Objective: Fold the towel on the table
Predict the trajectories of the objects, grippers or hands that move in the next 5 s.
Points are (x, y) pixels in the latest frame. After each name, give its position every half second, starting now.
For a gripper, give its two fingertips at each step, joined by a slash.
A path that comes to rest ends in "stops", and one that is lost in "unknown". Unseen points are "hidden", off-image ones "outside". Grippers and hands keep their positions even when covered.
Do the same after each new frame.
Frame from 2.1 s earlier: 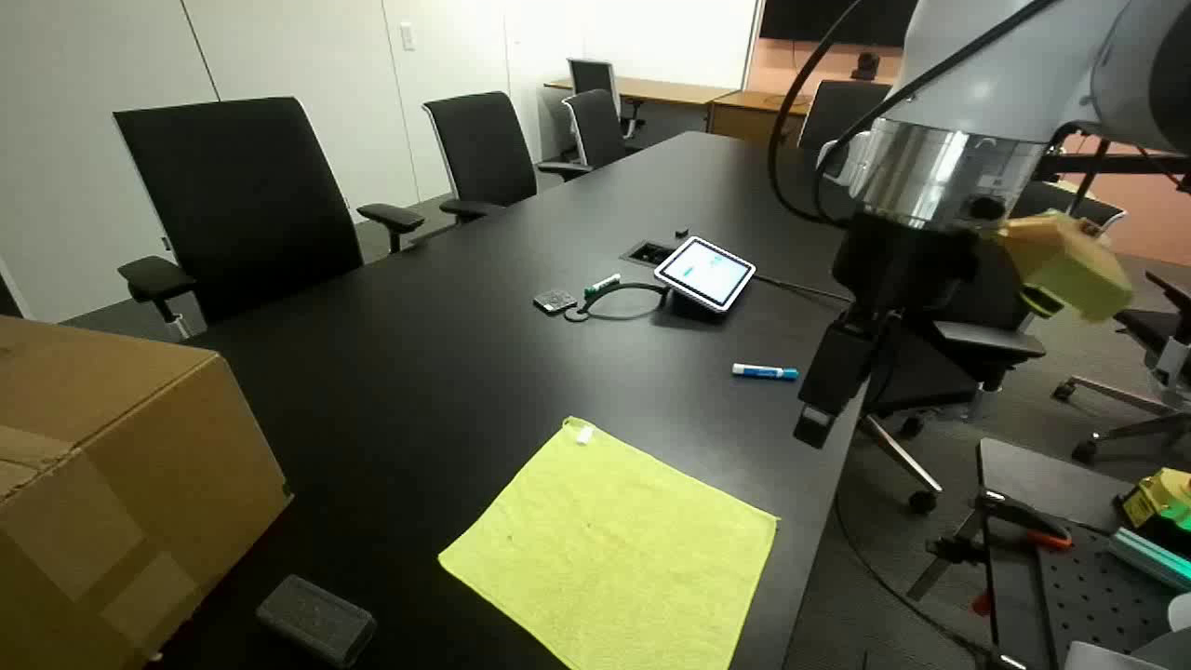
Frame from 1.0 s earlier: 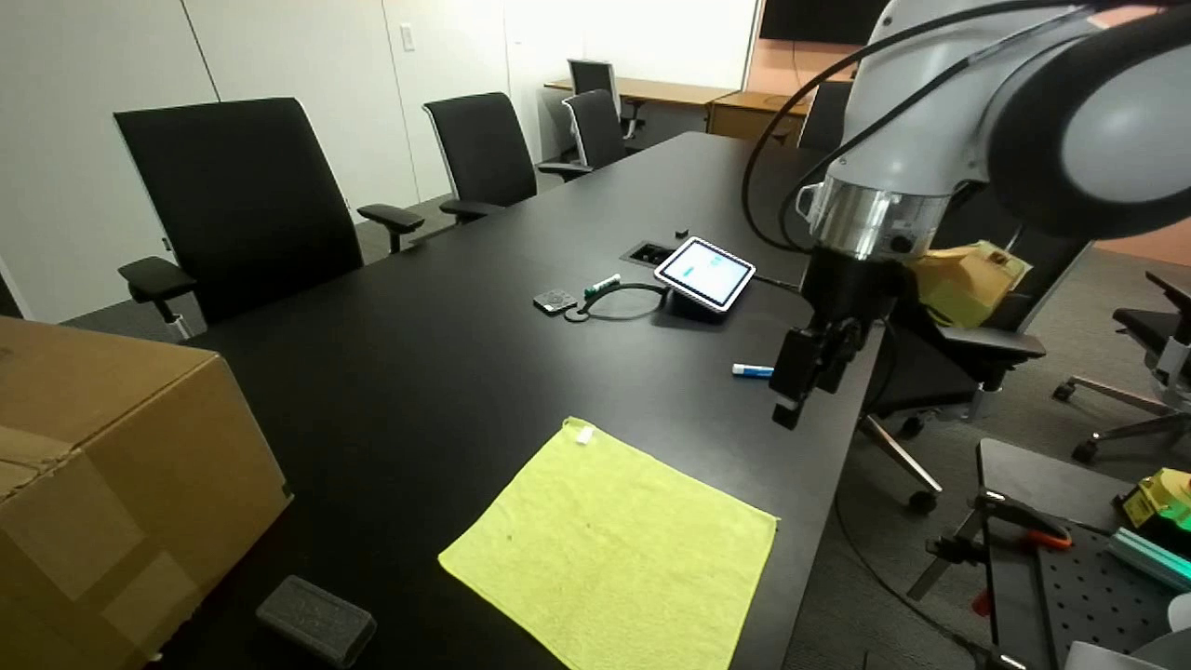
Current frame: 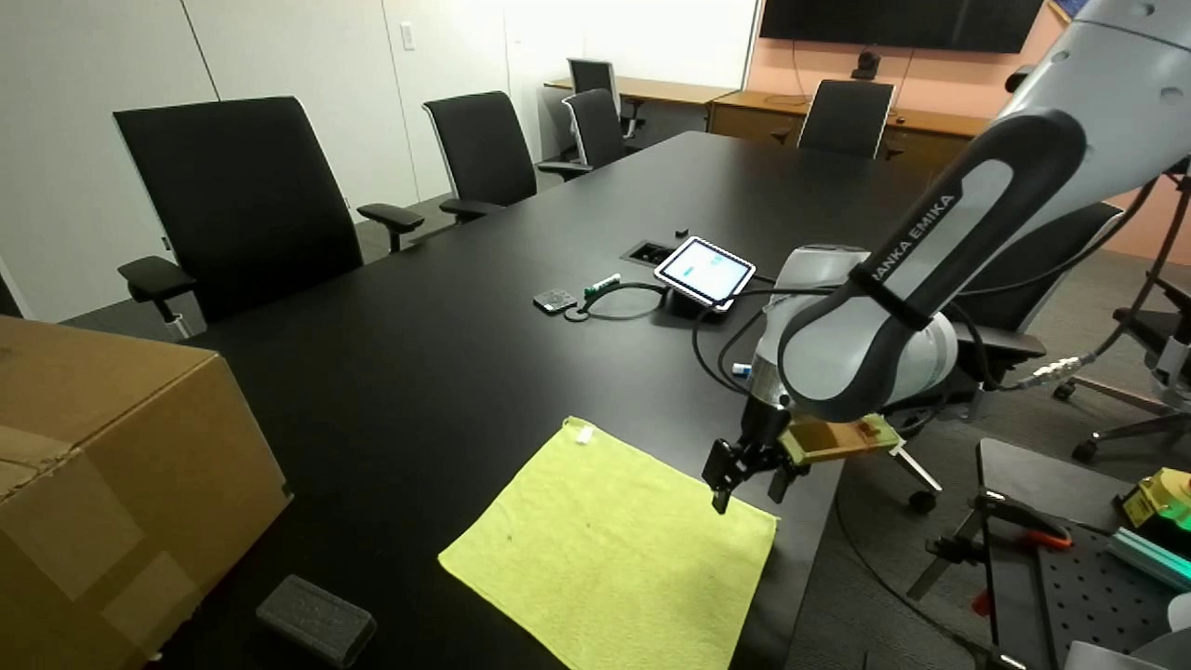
yellow towel: (620, 562) (620, 562) (620, 562) (620, 561) (624, 556) (627, 550) (631, 546) (635, 538) (628, 526) (613, 515) (596, 509)
gripper: (772, 499)/(721, 510) (787, 519)/(725, 515) (792, 539)/(726, 524) (796, 542)/(732, 523) (783, 535)/(730, 516) (771, 523)/(730, 509) (751, 512)/(740, 508) (752, 499)/(744, 497) (705, 441)/(697, 440) (644, 400)/(636, 400) (598, 393)/(590, 393)

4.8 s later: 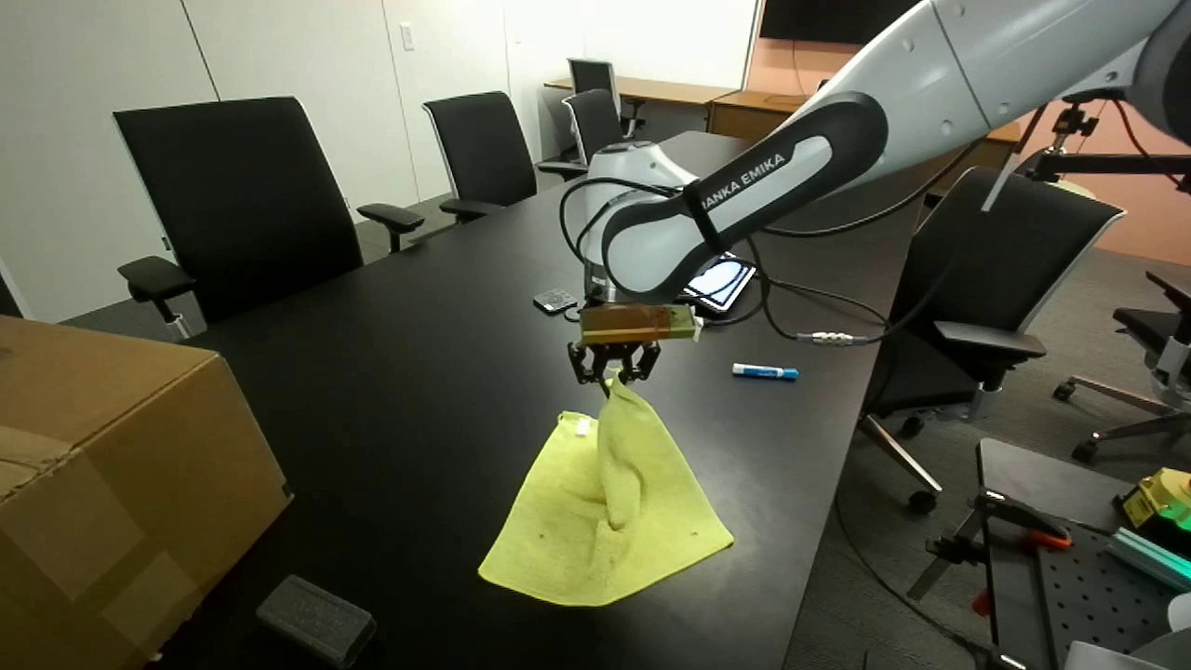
gripper: (617, 396)/(610, 397) (580, 402)/(572, 403) (574, 406)/(540, 410) (572, 418)/(518, 425) (592, 481)/(538, 495) (619, 474)/(566, 490) (650, 459)/(599, 480) (706, 489)/(661, 521) (719, 495)/(676, 526) (720, 498)/(677, 524) (712, 497)/(666, 520)

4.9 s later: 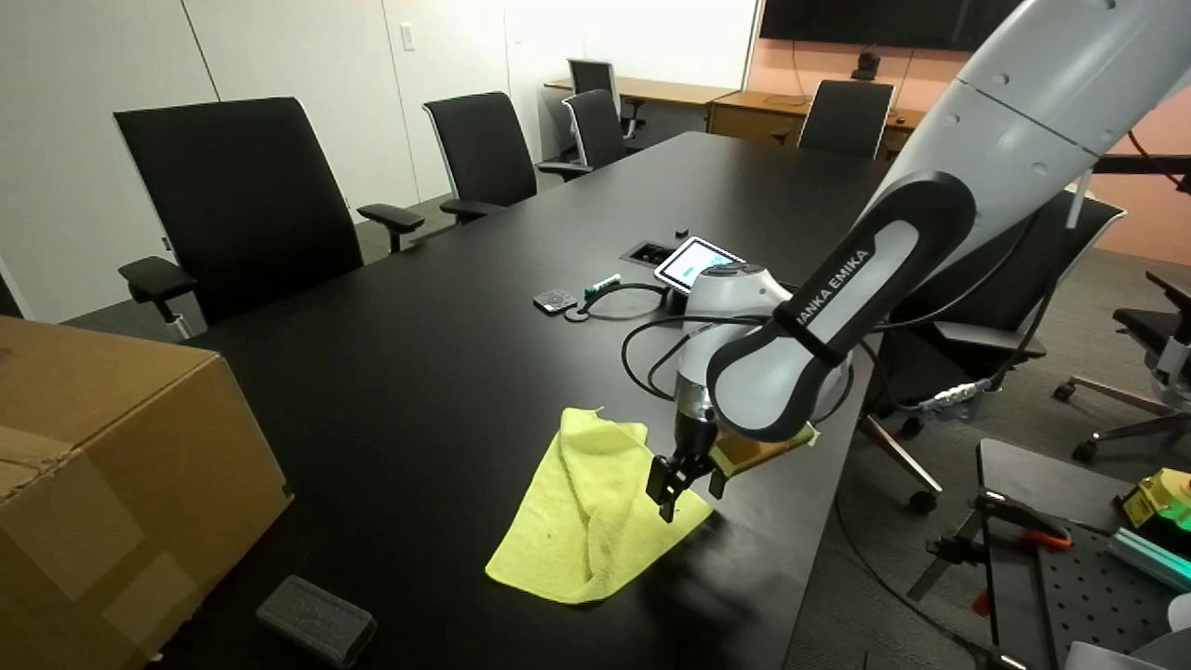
yellow towel: (592, 508) (592, 508) (591, 507) (589, 507) (588, 506) (586, 506) (583, 506) (578, 506) (573, 506) (567, 505) (558, 503)
gripper: (713, 495)/(668, 518) (714, 508)/(669, 532) (707, 509)/(666, 529) (689, 511)/(663, 523) (682, 509)/(662, 518) (669, 512)/(665, 513) (652, 501)/(647, 504) (607, 477)/(602, 481) (562, 488)/(557, 493) (511, 491)/(506, 497) (509, 480)/(483, 508)

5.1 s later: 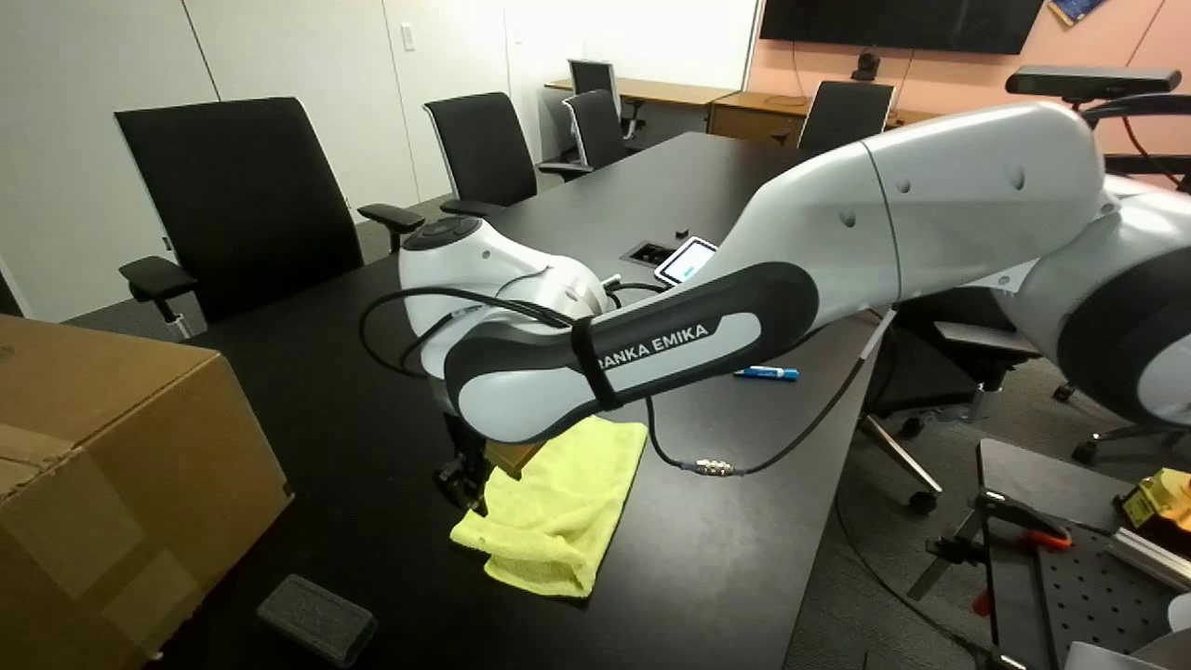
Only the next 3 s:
gripper: (513, 475)/(483, 507) (543, 419)/(497, 461) (587, 385)/(541, 425) (657, 375)/(615, 417) (741, 384)/(704, 426) (800, 392)/(769, 433) (855, 391)/(829, 431)

